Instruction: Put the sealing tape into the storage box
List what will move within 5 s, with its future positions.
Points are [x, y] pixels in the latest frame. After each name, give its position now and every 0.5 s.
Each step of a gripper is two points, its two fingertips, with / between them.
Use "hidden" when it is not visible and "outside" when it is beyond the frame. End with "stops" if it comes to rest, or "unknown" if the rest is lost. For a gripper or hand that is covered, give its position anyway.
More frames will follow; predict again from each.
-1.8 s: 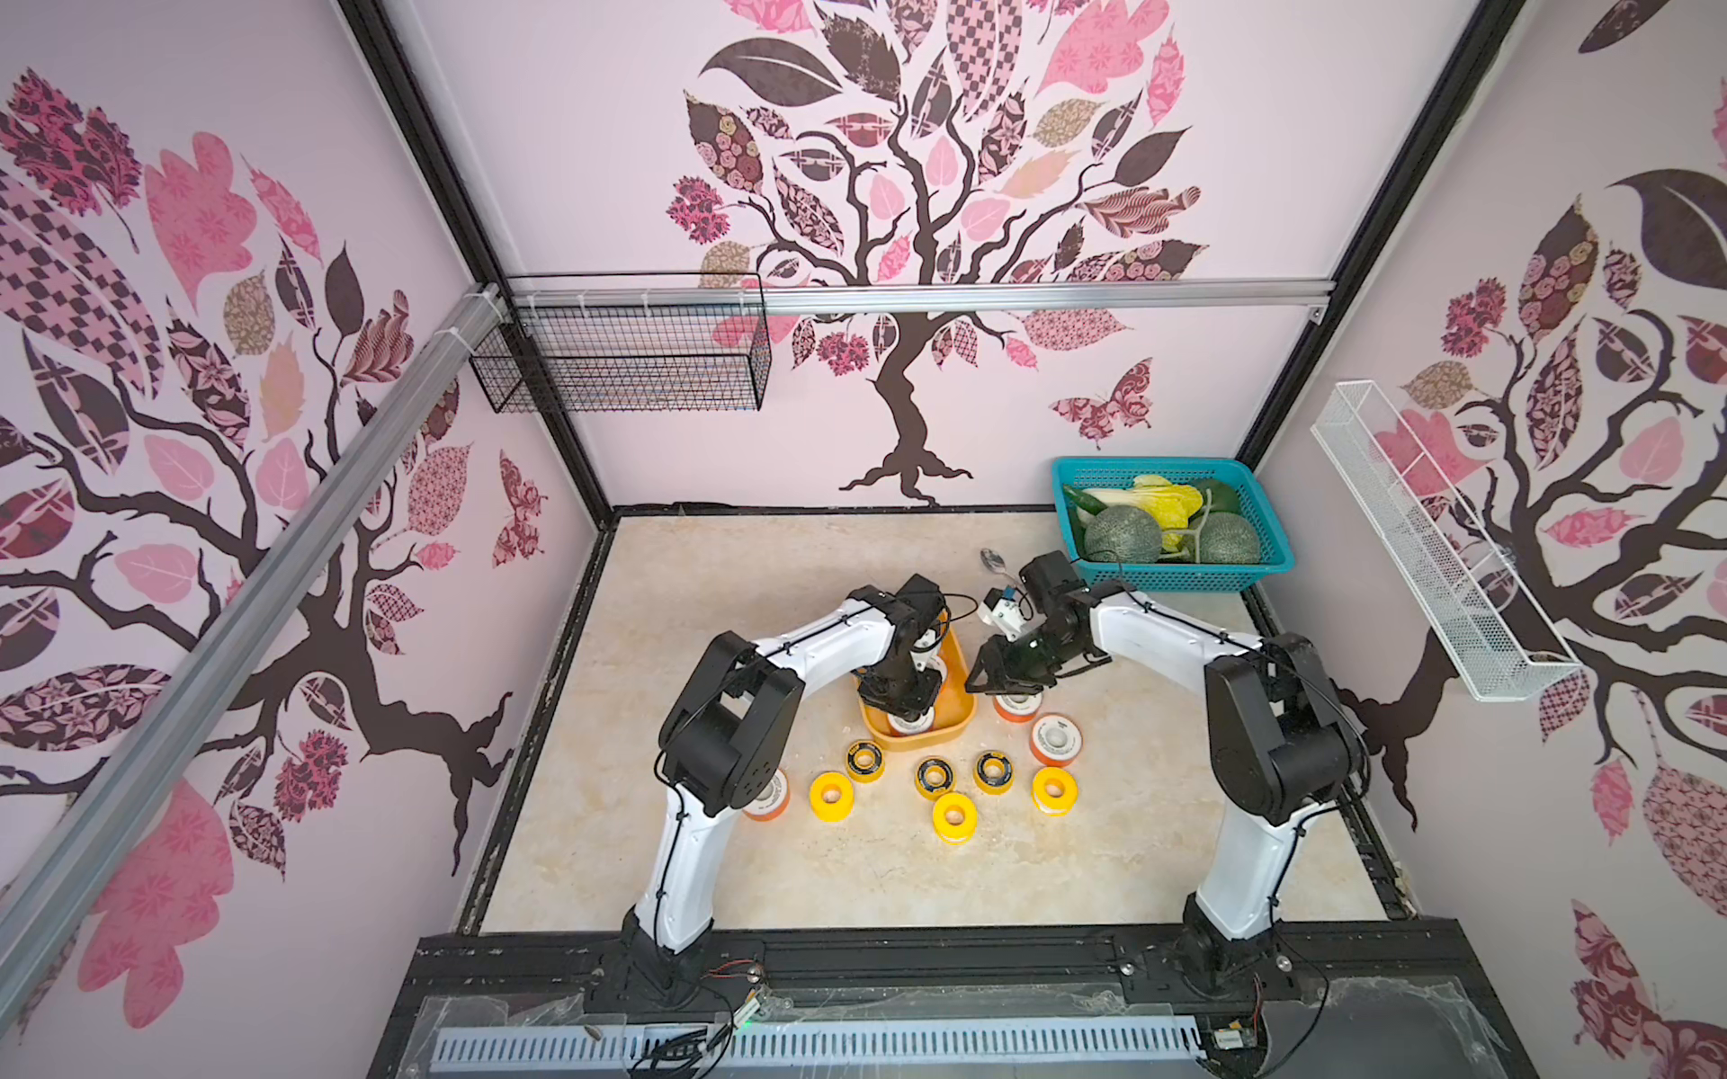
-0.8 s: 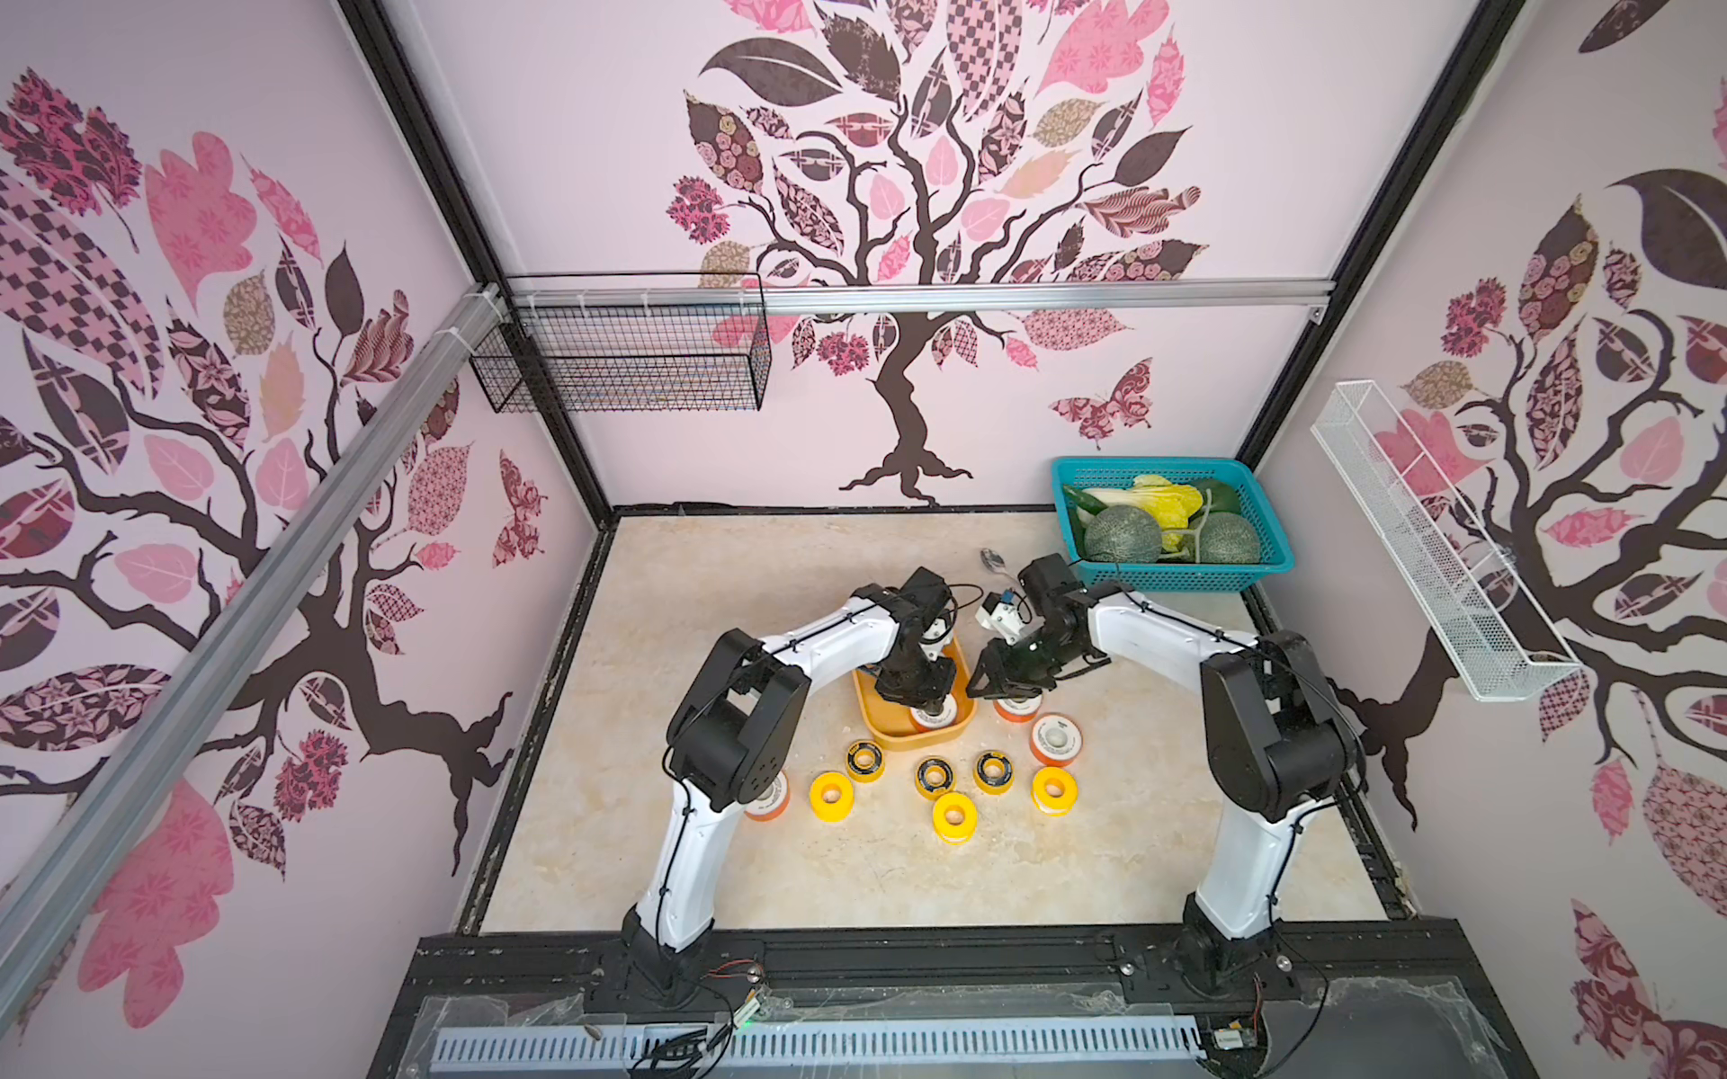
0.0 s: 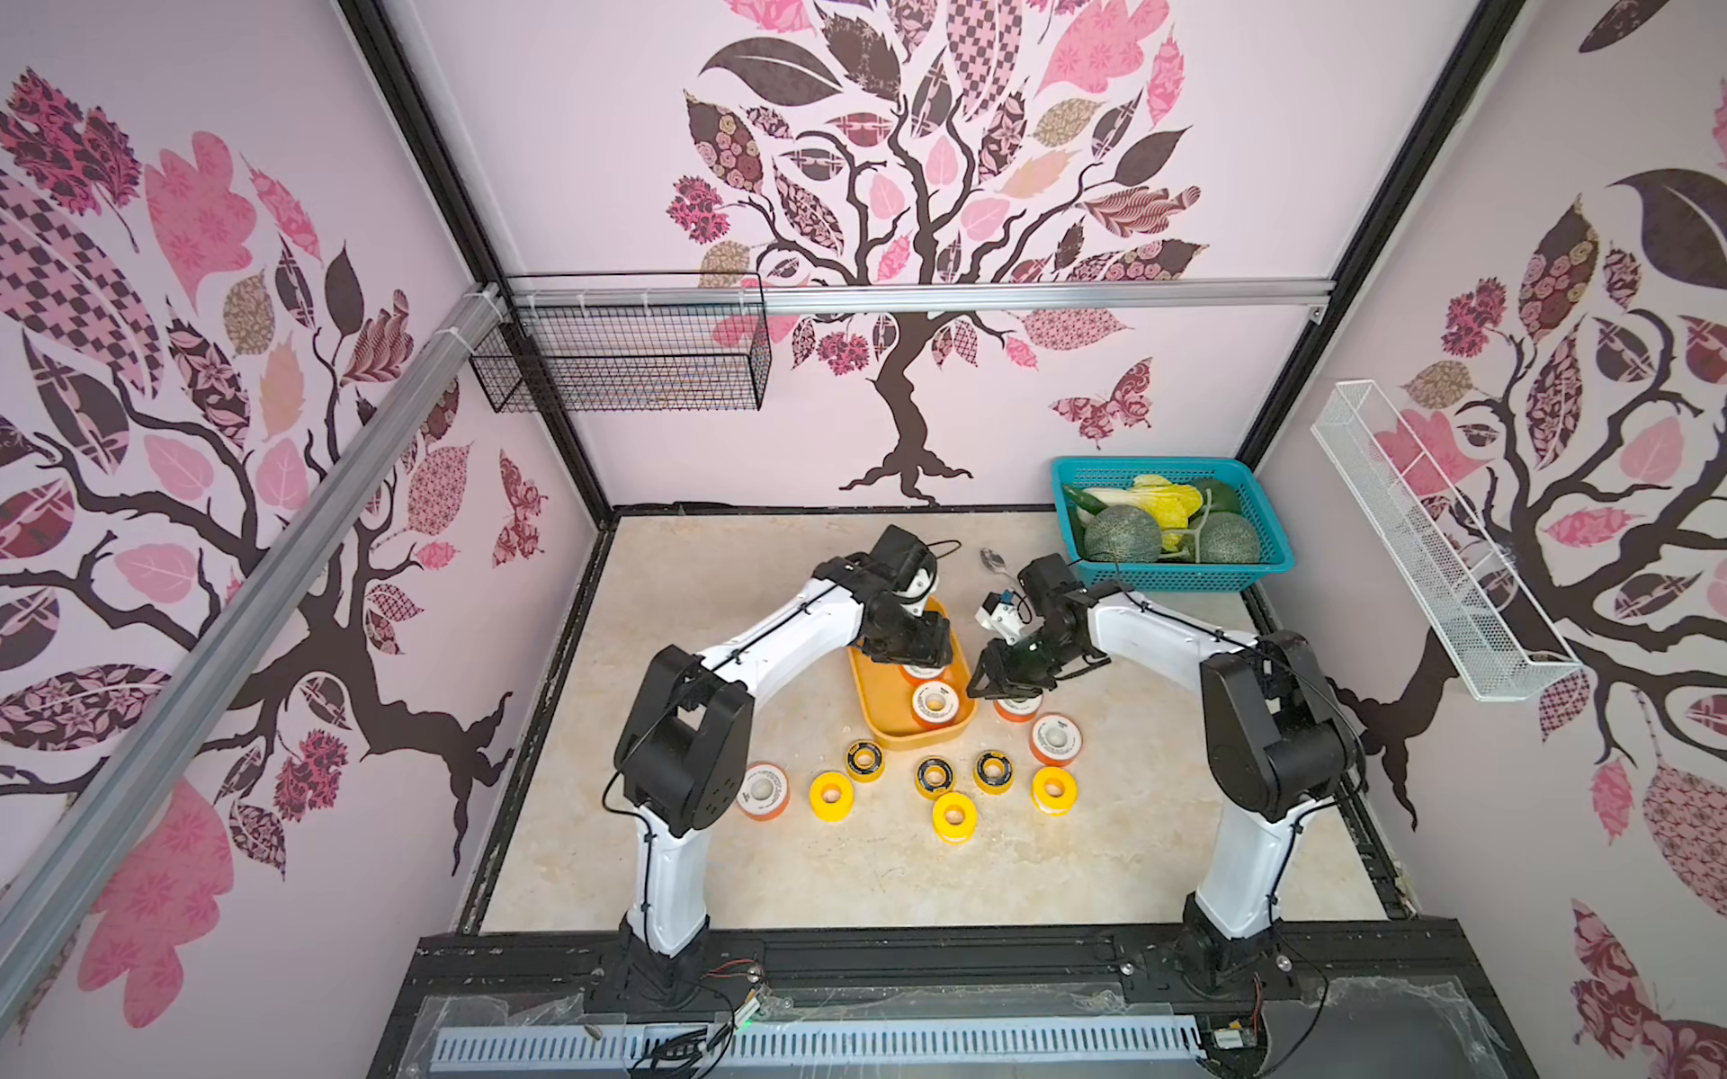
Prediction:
robot's left gripper: [912, 655]/[948, 658] [867, 648]/[876, 649] [868, 644]/[869, 644] [878, 638]/[880, 639] [891, 637]/[898, 637] [884, 627]/[910, 629] [863, 600]/[898, 603] [785, 606]/[832, 608] [744, 649]/[800, 652] stops
robot's right gripper: [968, 694]/[985, 696] [968, 694]/[985, 696] [968, 694]/[985, 696] [968, 694]/[985, 696] [968, 694]/[985, 696] [971, 687]/[992, 689] [1001, 648]/[1029, 650] [1019, 668]/[1050, 670] [1000, 732]/[1041, 727] [983, 774]/[1028, 759] [977, 780]/[1021, 763]

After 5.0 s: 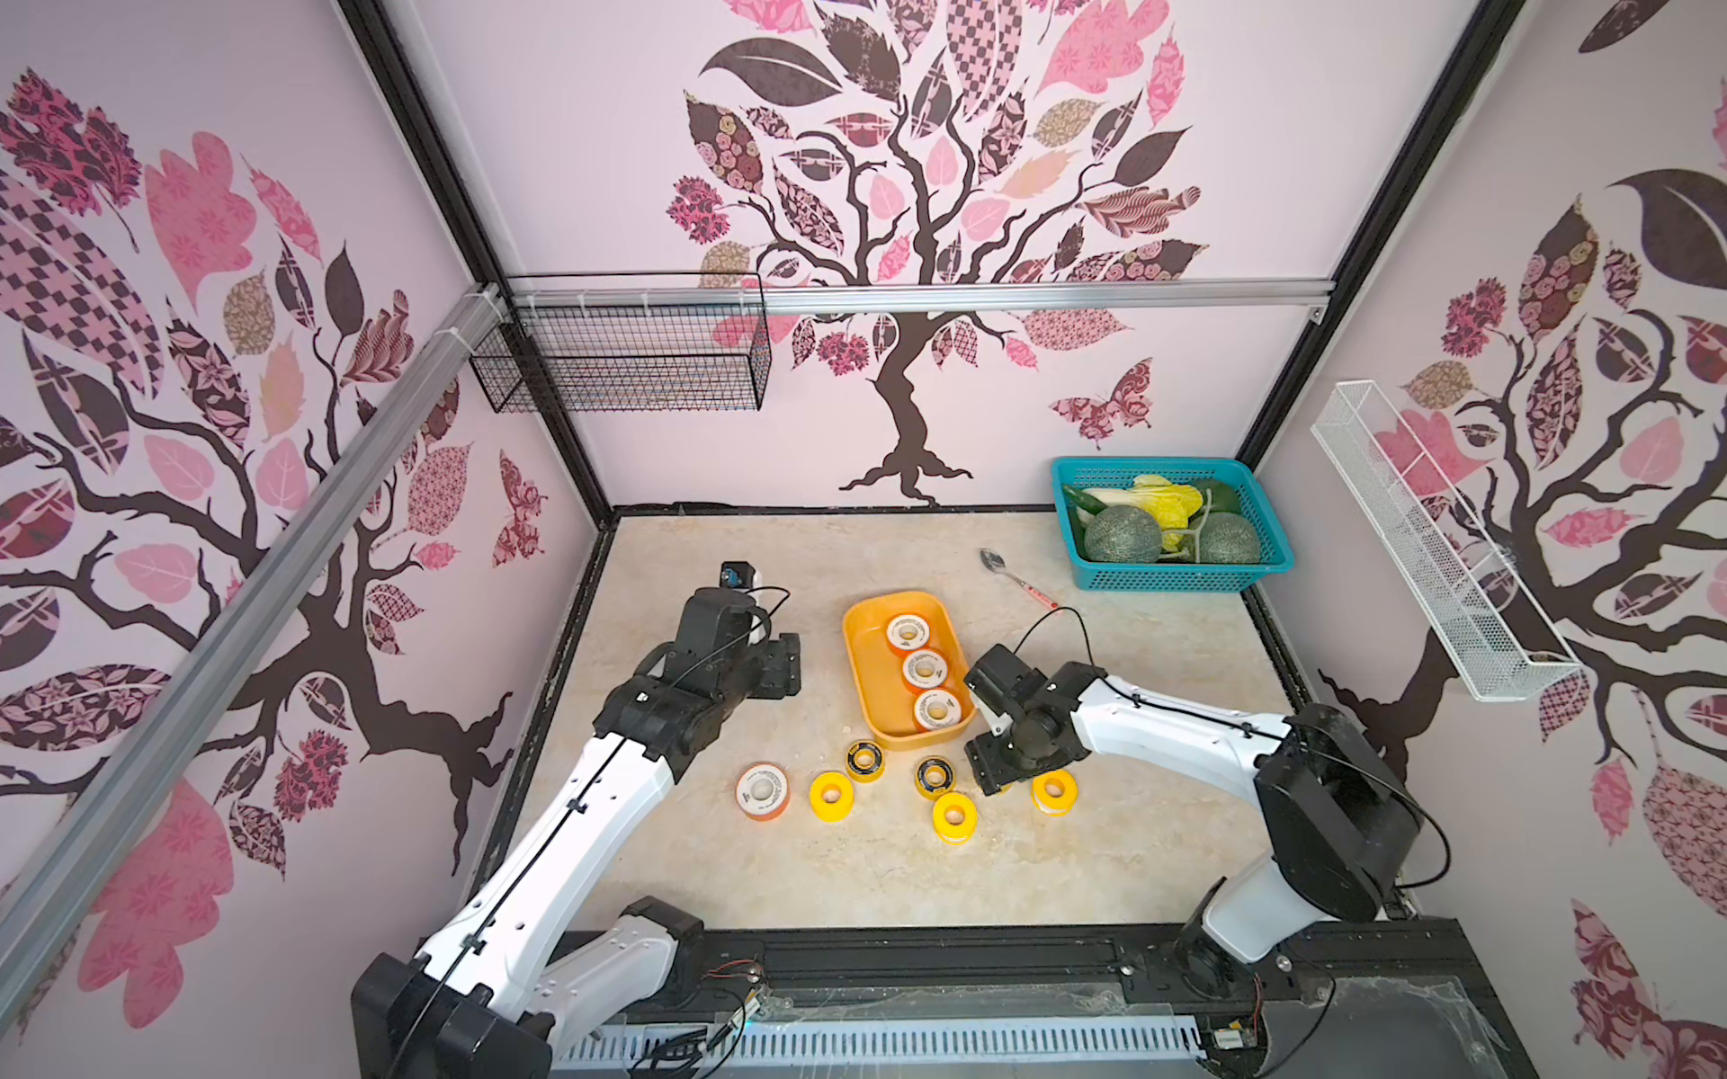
black and yellow tape roll: [993, 771] [992, 771] [990, 771] hidden hidden hidden hidden hidden [874, 647] stops
robot's right gripper: [977, 780]/[1022, 763] [973, 779]/[1011, 765] [975, 778]/[1008, 765] [970, 749]/[1003, 735] [938, 697]/[971, 685] [878, 660]/[908, 649] [865, 664]/[894, 653] stops

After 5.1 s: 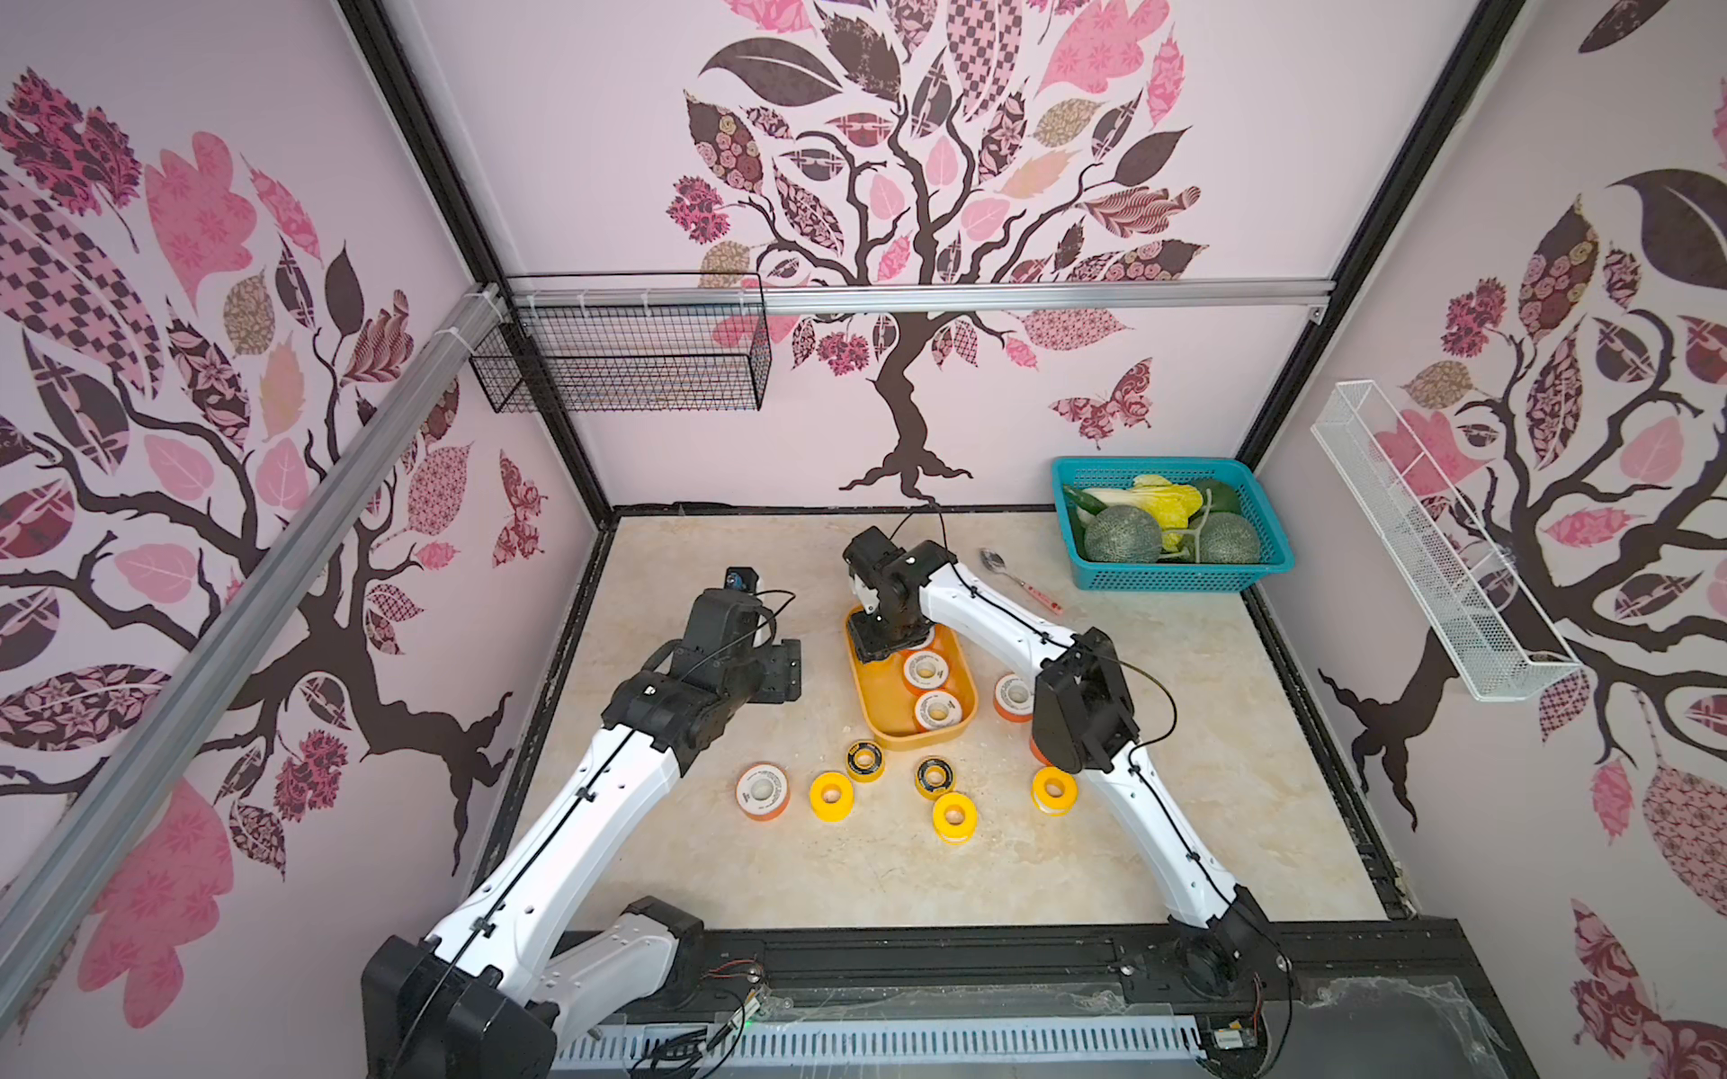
robot's left gripper: [740, 653]/[798, 656] [740, 653]/[798, 656] [740, 654]/[798, 657] [740, 654]/[798, 657] [740, 654]/[798, 657] [740, 654]/[798, 657] [739, 654]/[797, 657] [748, 661]/[807, 663] [782, 711]/[843, 713] [817, 745]/[878, 761] [832, 743]/[887, 765]
robot's right gripper: [860, 654]/[892, 643] [857, 647]/[895, 634] [871, 633]/[886, 628] [874, 648]/[885, 644] [870, 650]/[882, 646] [863, 647]/[882, 641] [870, 640]/[890, 634] [925, 597]/[951, 594] [1022, 634]/[1050, 639] [1028, 650]/[1056, 655] [1028, 647]/[1056, 652]

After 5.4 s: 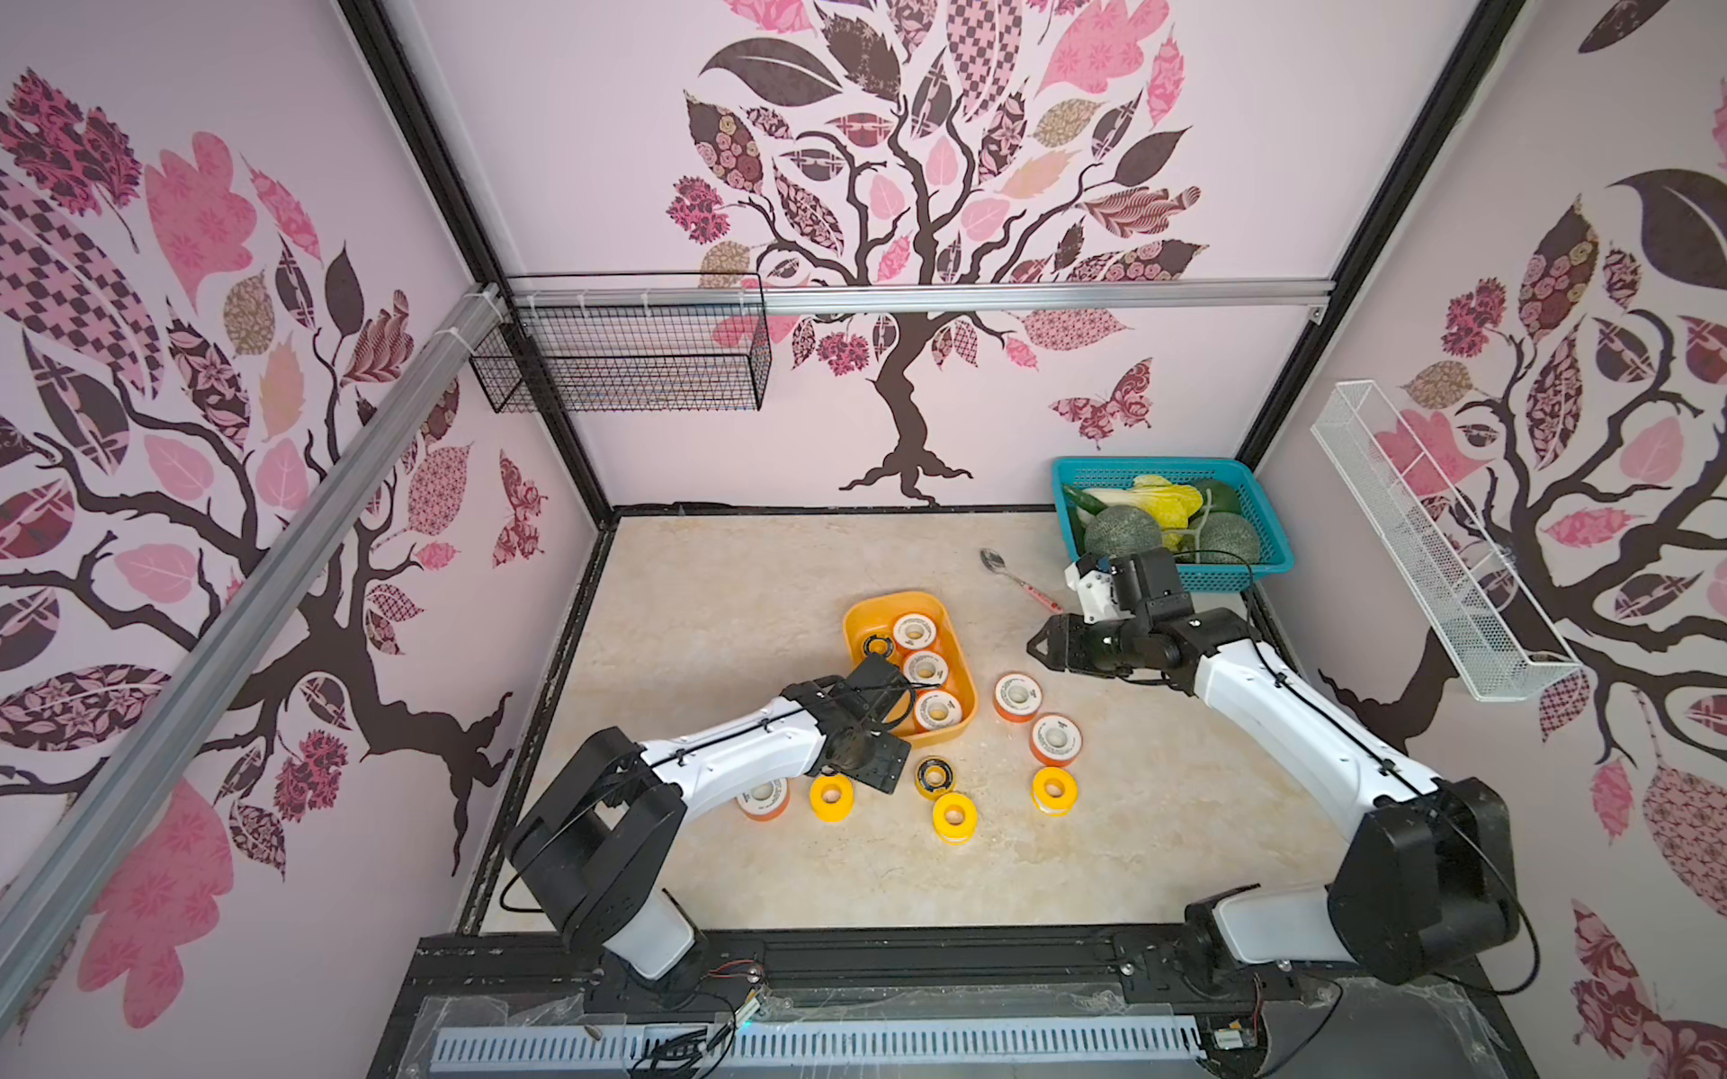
robot's left gripper: [844, 747]/[894, 769] [842, 752]/[887, 773] [847, 752]/[884, 768] [840, 745]/[874, 759] [818, 682]/[854, 694] [858, 652]/[893, 665] [864, 665]/[898, 677] stops

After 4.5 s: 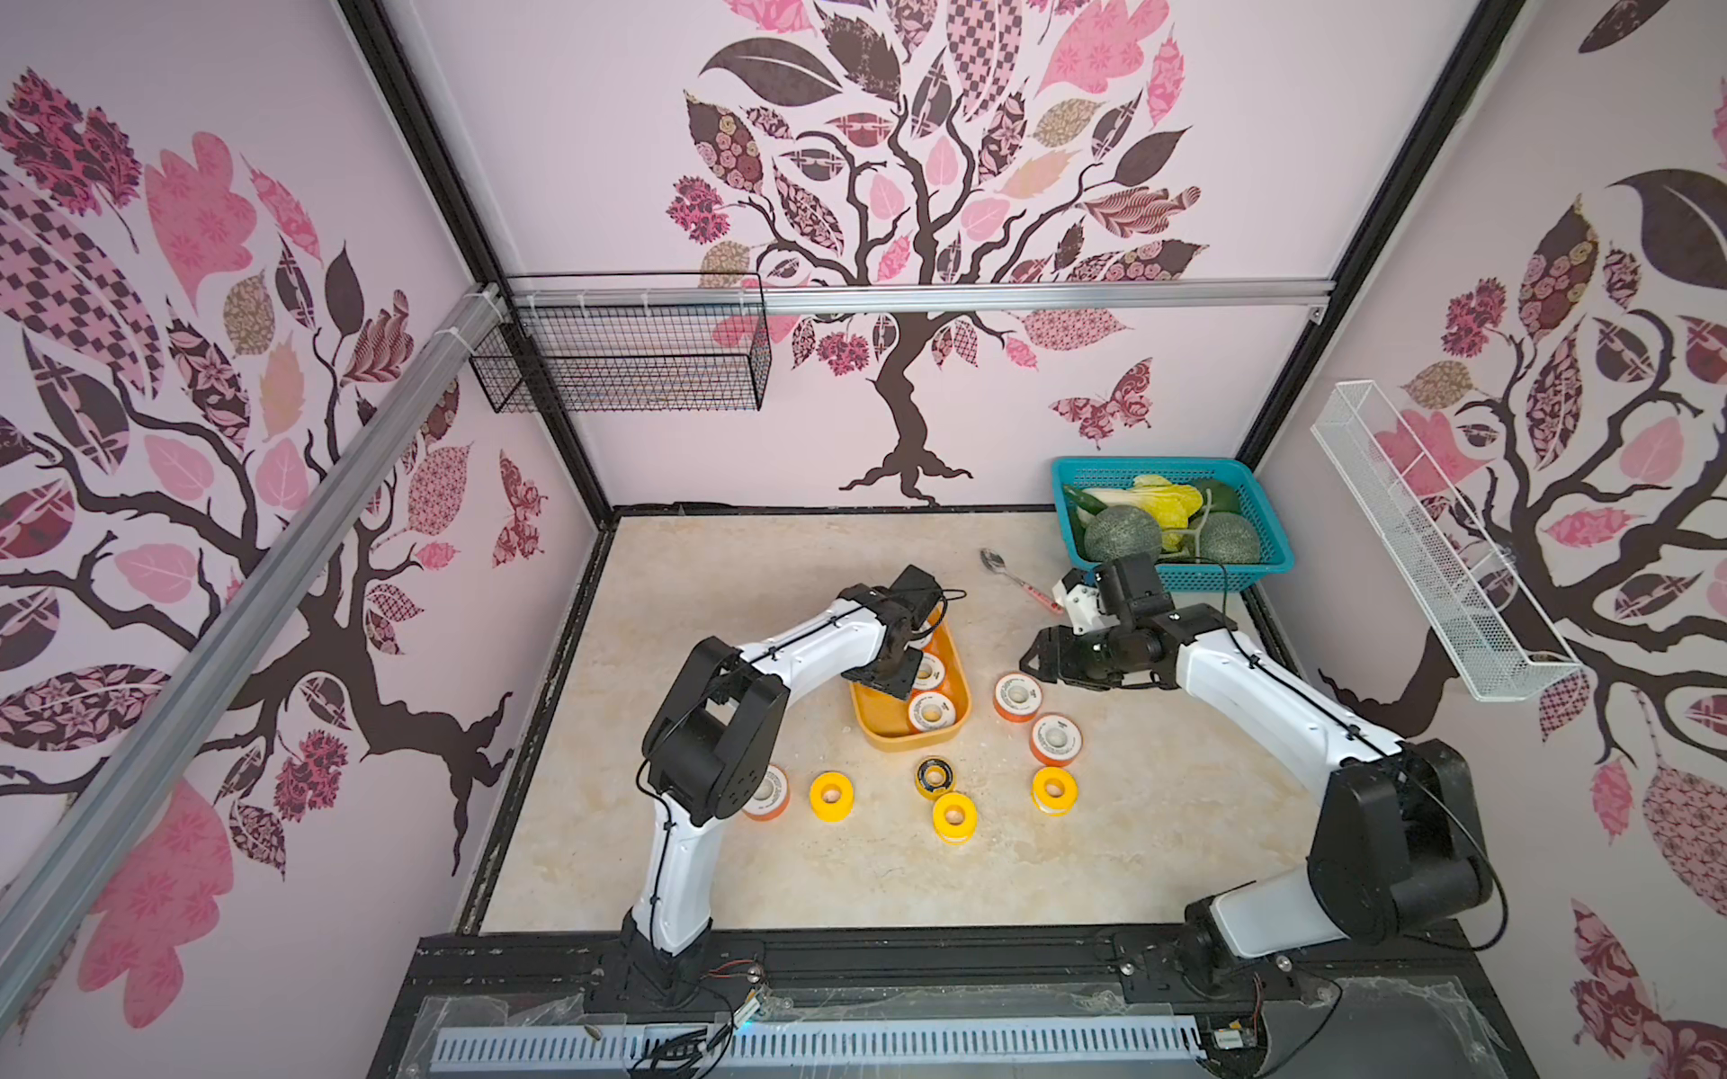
robot's left gripper: [864, 672]/[896, 684] [861, 669]/[892, 681] [857, 663]/[899, 678] [857, 650]/[896, 663] [832, 627]/[873, 636] [749, 652]/[793, 649] [741, 664]/[786, 661] stops
robot's right gripper: [1021, 665]/[1052, 671] [1020, 667]/[1051, 673] [1019, 669]/[1050, 675] [1019, 670]/[1050, 676] [1022, 673]/[1054, 678] [1009, 694]/[1043, 693] [981, 731]/[1018, 720] [948, 778]/[989, 754] [919, 787]/[962, 762] stops

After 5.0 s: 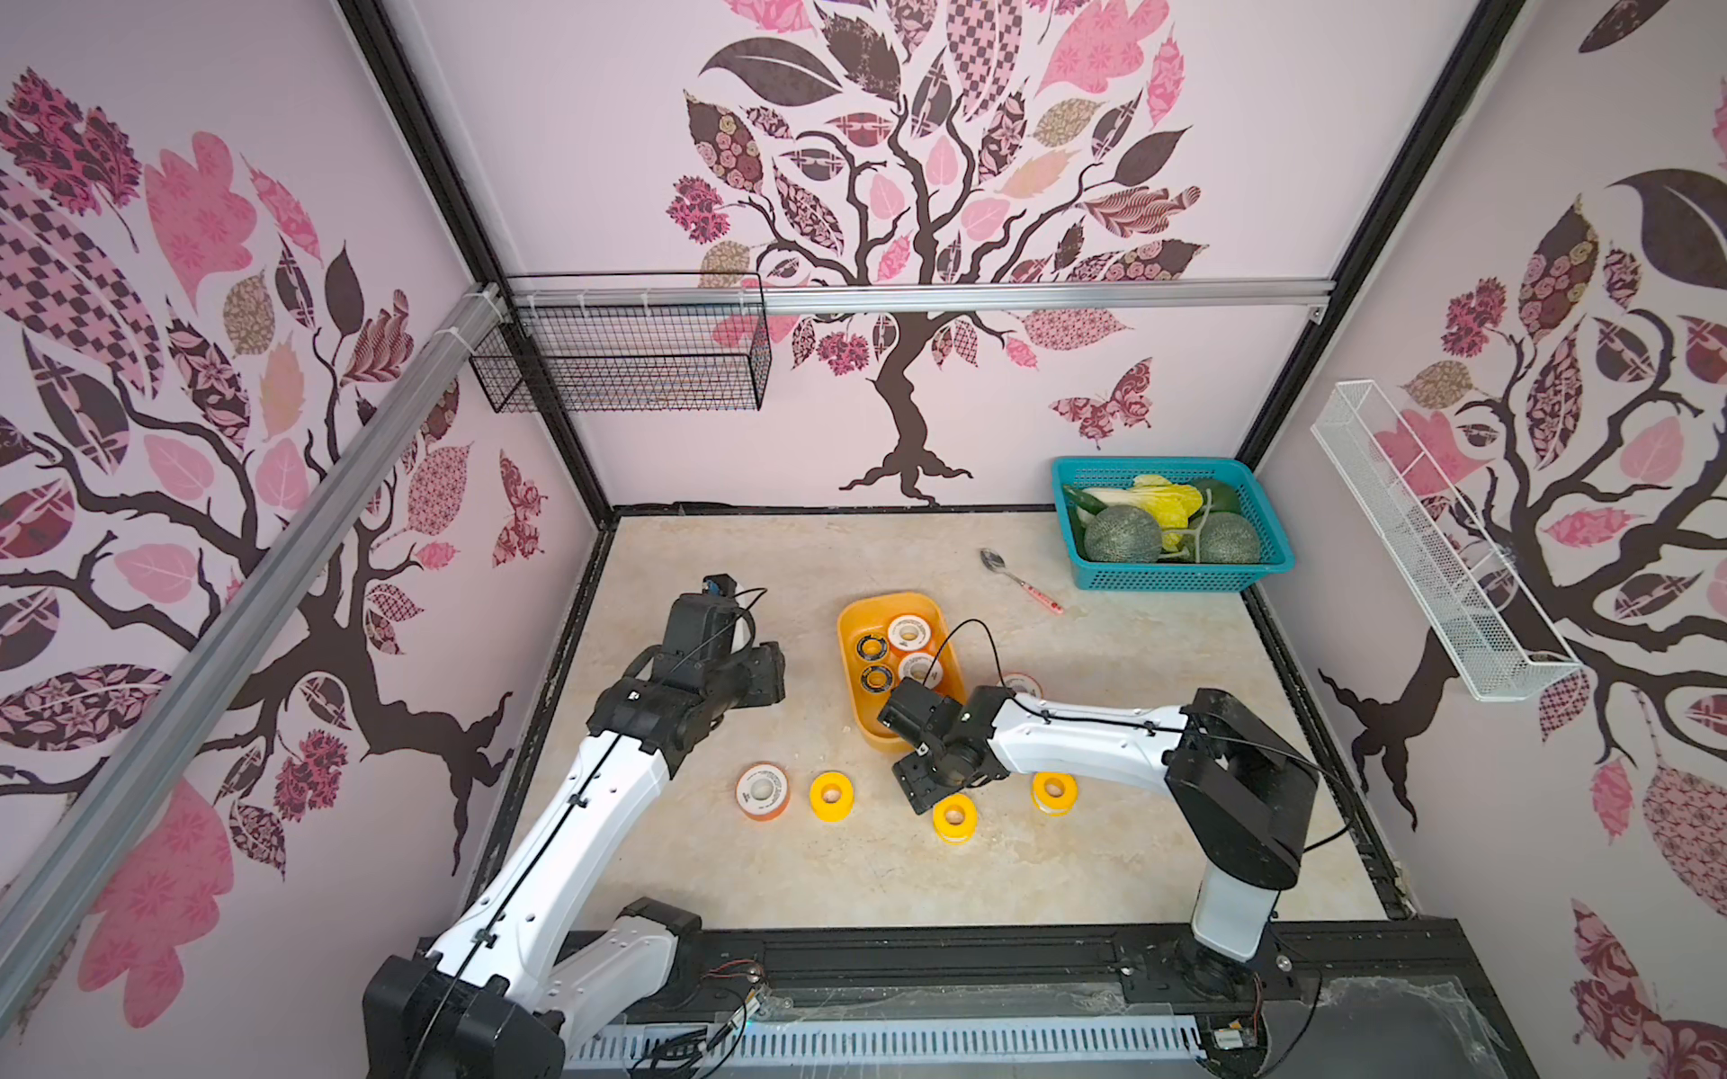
robot's right gripper: [911, 791]/[953, 766] [917, 791]/[952, 771] [906, 782]/[937, 761] [892, 739]/[921, 720] [880, 694]/[912, 680] [881, 705]/[912, 690] [876, 719]/[906, 703] [871, 723]/[902, 706] [867, 728]/[901, 709] [863, 723]/[899, 703] [900, 655]/[939, 642]

